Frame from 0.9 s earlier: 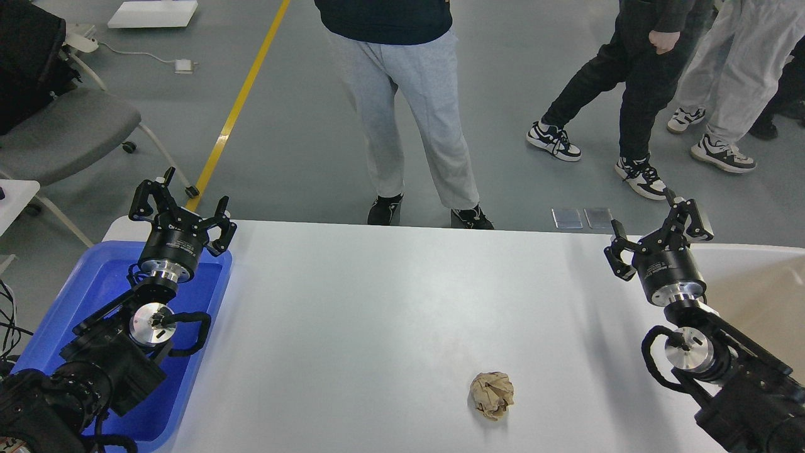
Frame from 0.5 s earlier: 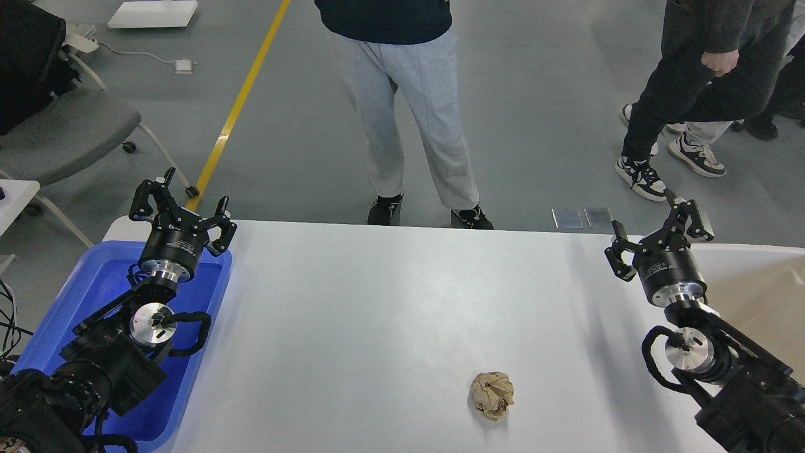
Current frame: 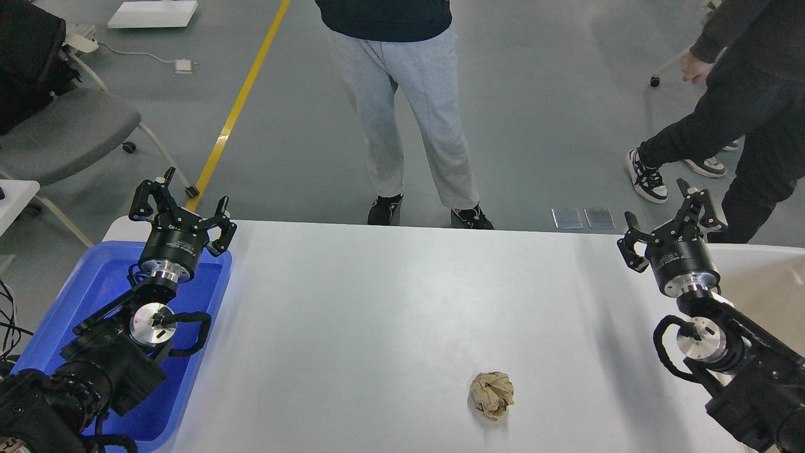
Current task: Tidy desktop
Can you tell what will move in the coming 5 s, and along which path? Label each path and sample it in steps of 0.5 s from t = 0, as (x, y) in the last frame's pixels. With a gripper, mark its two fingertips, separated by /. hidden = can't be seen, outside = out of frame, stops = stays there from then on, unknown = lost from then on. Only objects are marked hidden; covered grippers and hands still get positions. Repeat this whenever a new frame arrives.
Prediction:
crumpled brown paper ball: (492, 394) (492, 394) (492, 394) (492, 394) (492, 394) (492, 394) (491, 394) (492, 385) (507, 306) (522, 247) (548, 221)
robot's right gripper: (690, 182)/(641, 210) (674, 178)/(633, 214) (579, 161)/(581, 202) (503, 256)/(537, 252) (465, 363)/(488, 325) (456, 405)/(470, 358) (465, 405)/(472, 379) (475, 387)/(475, 387) (487, 317)/(487, 317) (506, 240)/(506, 240) (521, 217)/(521, 217)

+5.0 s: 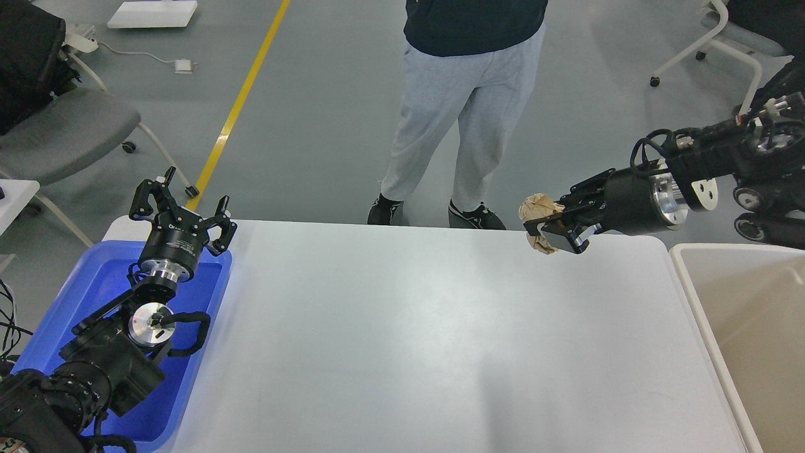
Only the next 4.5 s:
crumpled brown paper ball: (542, 223) (645, 191) (758, 235) (793, 312) (798, 337) (747, 373) hidden hidden hidden hidden
robot's right gripper: (520, 218)/(520, 218) (612, 183)/(612, 183) (753, 220)/(753, 220) outside outside outside outside outside (748, 166)/(705, 207) (698, 164)/(649, 196)

